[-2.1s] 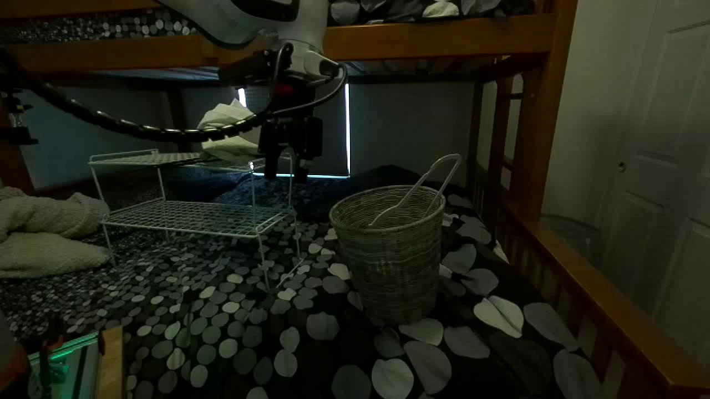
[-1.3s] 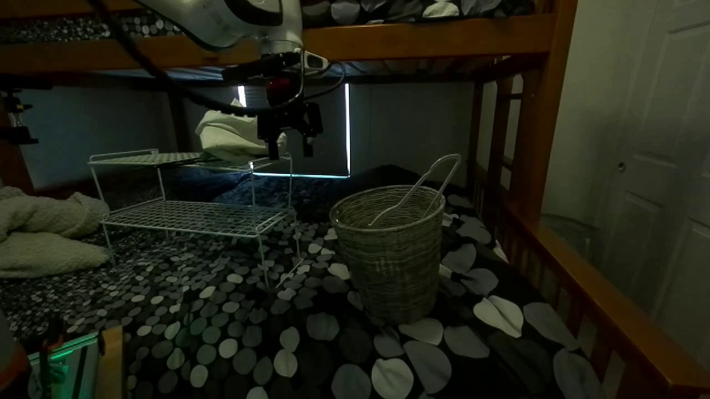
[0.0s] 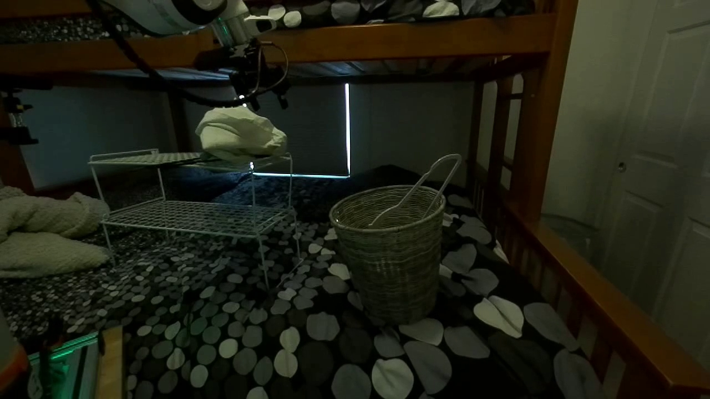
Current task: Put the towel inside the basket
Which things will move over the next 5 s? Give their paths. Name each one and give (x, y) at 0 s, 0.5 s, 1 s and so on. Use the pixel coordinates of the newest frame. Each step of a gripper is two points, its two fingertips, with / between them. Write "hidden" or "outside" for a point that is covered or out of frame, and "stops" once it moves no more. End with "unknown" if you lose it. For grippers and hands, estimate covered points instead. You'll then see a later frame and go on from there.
gripper: (286, 107)/(260, 109) (289, 110)/(261, 110) (294, 116)/(266, 115) (267, 98)/(241, 92) (257, 107)/(230, 98) (261, 123)/(234, 115) (268, 128)/(243, 117) (265, 138)/(251, 130) (260, 137)/(259, 136) (273, 126)/(271, 125) (271, 128)/(258, 118)

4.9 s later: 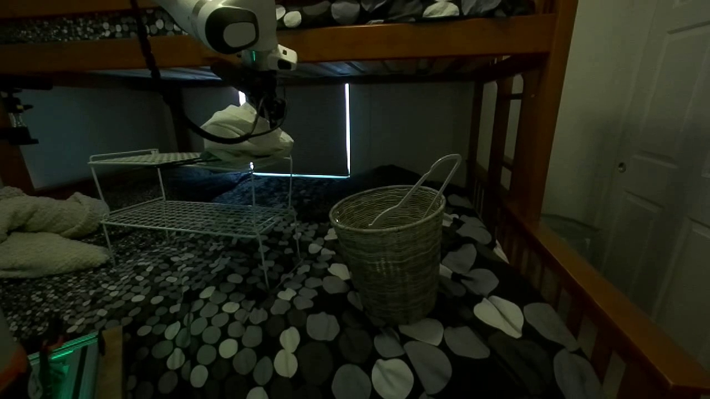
white towel: (248, 135) (246, 137) (246, 138) (246, 138) (248, 139) (250, 135) (255, 130) (287, 126) (326, 133) (391, 135) (391, 112)
gripper: (274, 127)/(263, 120) (270, 142)/(252, 123) (263, 158)/(249, 140) (262, 154)/(257, 147) (262, 144)/(262, 143) (270, 109)/(270, 109) (275, 93)/(275, 93) (303, 38)/(303, 38) (327, 14)/(327, 14) outside outside

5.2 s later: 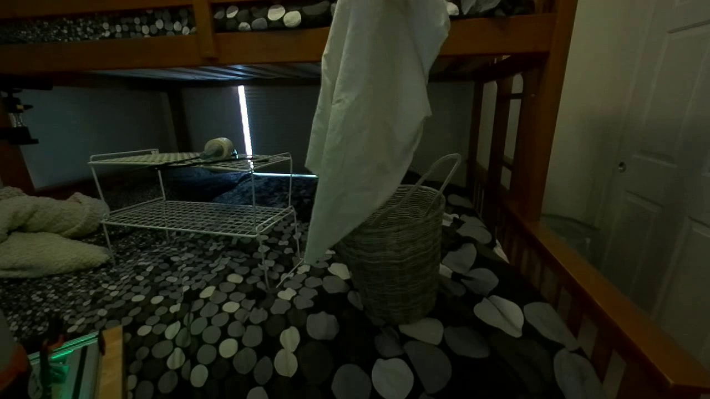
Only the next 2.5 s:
white towel: (374, 100) (395, 93) (384, 125) (369, 156) (368, 180) (367, 196)
gripper: outside outside (388, 25)/(387, 25) (366, 79)/(366, 79) (396, 134)/(396, 134) (385, 145)/(373, 137)

